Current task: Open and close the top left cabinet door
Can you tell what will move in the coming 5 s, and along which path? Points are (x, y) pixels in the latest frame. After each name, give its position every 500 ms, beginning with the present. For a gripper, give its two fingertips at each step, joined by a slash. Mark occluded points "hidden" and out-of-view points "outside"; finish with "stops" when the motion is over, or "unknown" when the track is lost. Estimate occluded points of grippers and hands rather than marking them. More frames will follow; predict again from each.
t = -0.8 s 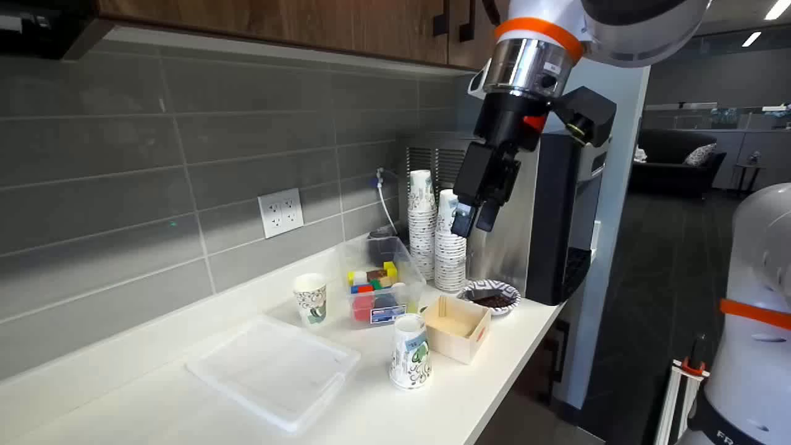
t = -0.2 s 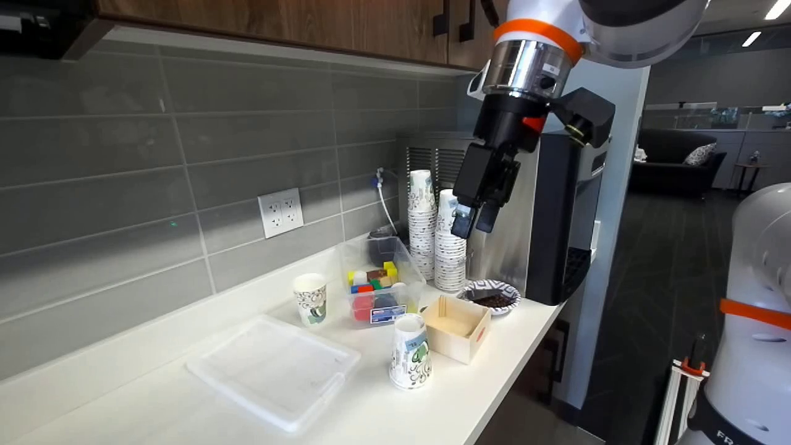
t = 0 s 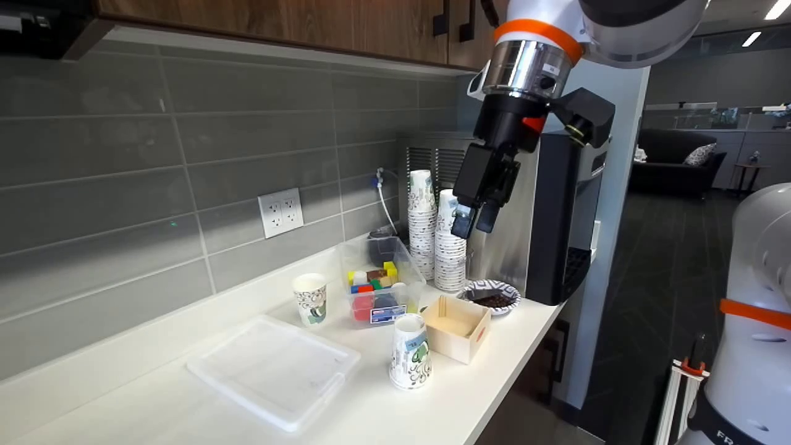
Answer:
gripper: (482, 232)/(461, 238) (482, 231)/(461, 238) (478, 193)/(455, 205) (464, 97)/(436, 109) (458, 8)/(423, 19) outside outside outside outside outside outside

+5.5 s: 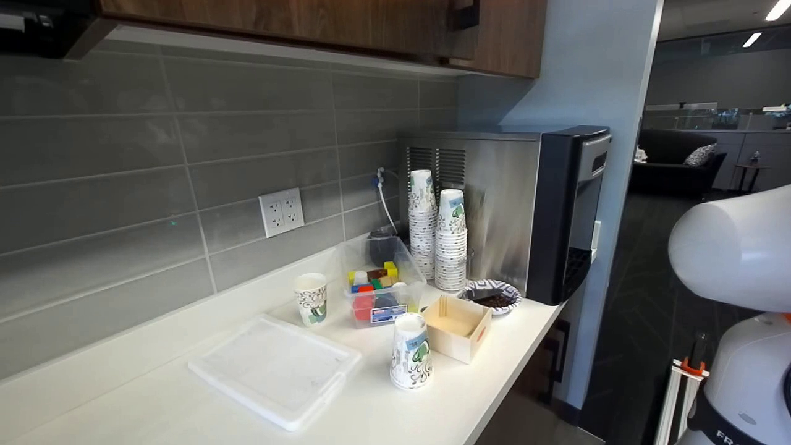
dark wooden cabinet door: (325, 21) (333, 20) (341, 19) (347, 19) (349, 19) (348, 19) (345, 19) (336, 20) (324, 21) (315, 22) (305, 23)

